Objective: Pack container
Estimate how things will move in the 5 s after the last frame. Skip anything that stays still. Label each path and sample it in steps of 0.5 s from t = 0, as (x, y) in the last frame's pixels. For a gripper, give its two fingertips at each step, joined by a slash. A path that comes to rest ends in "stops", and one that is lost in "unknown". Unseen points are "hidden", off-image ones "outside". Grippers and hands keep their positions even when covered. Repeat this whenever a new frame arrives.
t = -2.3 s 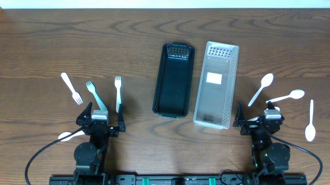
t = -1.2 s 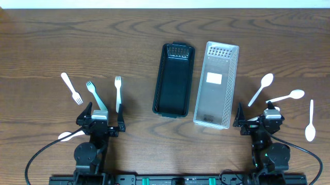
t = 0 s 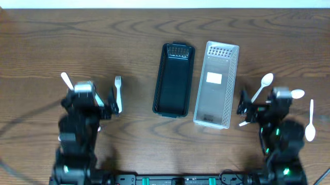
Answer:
clear perforated basket: (217, 85) (217, 85) (217, 85) (215, 85) (208, 84) stops
white plastic spoon: (261, 89) (261, 89) (261, 89) (261, 89) (261, 89) (261, 89) (261, 89) (261, 89) (260, 89) (260, 88) (230, 60)
robot's left gripper: (80, 86)/(111, 85) (84, 74)/(113, 74) (94, 79)/(101, 79) (97, 79)/(99, 79) (97, 79)/(100, 79) (93, 79)/(103, 79) (88, 79)/(108, 79) stops
robot's right gripper: (242, 89)/(271, 90) (239, 67)/(265, 66) (253, 73)/(253, 73) (235, 75)/(235, 75) (225, 73)/(225, 73) (223, 72)/(225, 72) (252, 70)/(267, 78) (256, 85)/(269, 93) (258, 90)/(263, 92) (260, 89)/(260, 89) (234, 49)/(235, 49)

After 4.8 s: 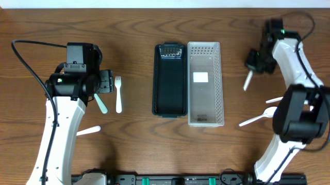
white plastic spoon: (252, 72) (207, 60) (200, 82) (203, 83) stops
white plastic spoon: (286, 96) (286, 96) (286, 96) (286, 96) (286, 96) (283, 93) (270, 77) (257, 61) (238, 54) (205, 82) (204, 88)
robot's right gripper: (252, 73)/(253, 73) (201, 62)/(201, 62) (195, 77)/(204, 77) (269, 38)/(292, 55) (287, 78)/(301, 99) (278, 89)/(291, 108) (284, 99)/(286, 101) (279, 95)/(279, 95) (230, 53)/(231, 54) (203, 84)/(205, 84) (213, 59)/(225, 62)

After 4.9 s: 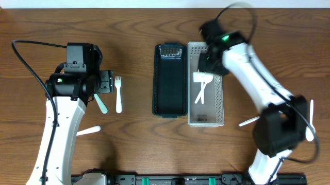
white plastic spoon: (260, 117) (260, 117) (260, 117) (260, 117) (257, 113) (249, 100) (220, 64) (206, 100) stops
robot's right gripper: (203, 72)/(214, 74) (275, 63)/(288, 76) (257, 92)/(268, 105) (251, 106)/(262, 119) (255, 111)/(258, 114) (253, 102)/(253, 102) (215, 63)/(215, 63) (202, 86)/(209, 87) (257, 51)/(278, 57) (310, 92)/outside (306, 108)/(329, 123)

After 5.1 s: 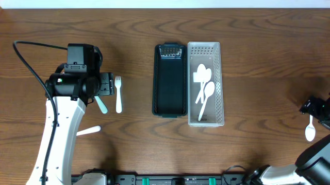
white plastic spoon: (310, 121) (310, 121) (310, 121) (305, 118) (296, 112) (256, 91) (215, 74) (205, 86) (202, 88) stops
robot's left gripper: (88, 83)/(109, 83) (88, 83)/(109, 83) (88, 83)/(109, 83) (88, 83)/(109, 83) (88, 83)/(109, 83) (88, 83)/(109, 83) (88, 83)/(109, 83) (86, 83)/(110, 83) (81, 67)/(107, 66) (94, 64)/(117, 64) (104, 81)/(125, 81)
robot's right gripper: (306, 111)/(328, 126) (299, 114)/(319, 127) (298, 111)/(316, 123) (303, 114)/(308, 118) (300, 113)/(300, 113) (264, 76)/(265, 76) (207, 67)/(208, 67) (199, 80)/(206, 80) (213, 24)/(238, 23) (287, 14)/(314, 22) (291, 17)/(318, 25)

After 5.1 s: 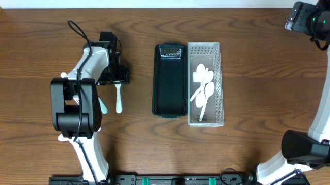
white plastic fork: (118, 94) (118, 94) (117, 94) (140, 81) (170, 64) (172, 86) (174, 87) stops
robot's left gripper: (105, 83)/(125, 83) (109, 85)/(123, 85) (115, 86)/(119, 86) (117, 79)/(121, 79) (170, 48)/(175, 50) (170, 72)/(178, 73) (159, 62)/(175, 67) (69, 60)/(92, 50) (79, 90)/(96, 77) (85, 93)/(102, 83) (89, 90)/(102, 84)
robot's right gripper: (291, 17)/(318, 26) (290, 22)/(316, 30) (289, 26)/(315, 33) (289, 26)/(314, 34) (289, 27)/(314, 35) (288, 30)/(313, 38) (287, 31)/(314, 38) (288, 23)/(318, 29) (290, 17)/(320, 23) (289, 19)/(319, 25) (293, 20)/(322, 26)

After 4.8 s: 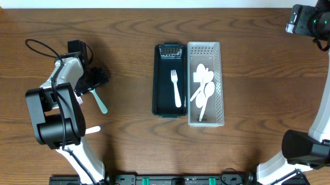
light teal plastic fork: (97, 97) (99, 98) (109, 93) (151, 60) (170, 82) (167, 88) stops
robot's left gripper: (85, 91)/(103, 83) (92, 89)/(99, 85) (96, 92)/(101, 90) (150, 43)/(156, 44) (172, 66)/(177, 67) (166, 74)/(178, 78) (81, 38)/(110, 36) (34, 95)/(53, 77) (58, 103)/(75, 88) (69, 103)/(86, 91) (75, 101)/(82, 96)
robot's right gripper: (291, 19)/(320, 25) (294, 20)/(322, 26) (294, 20)/(322, 26) (294, 21)/(322, 26) (293, 22)/(321, 28) (293, 22)/(321, 28) (294, 24)/(322, 30) (294, 24)/(322, 30) (293, 27)/(322, 32) stops

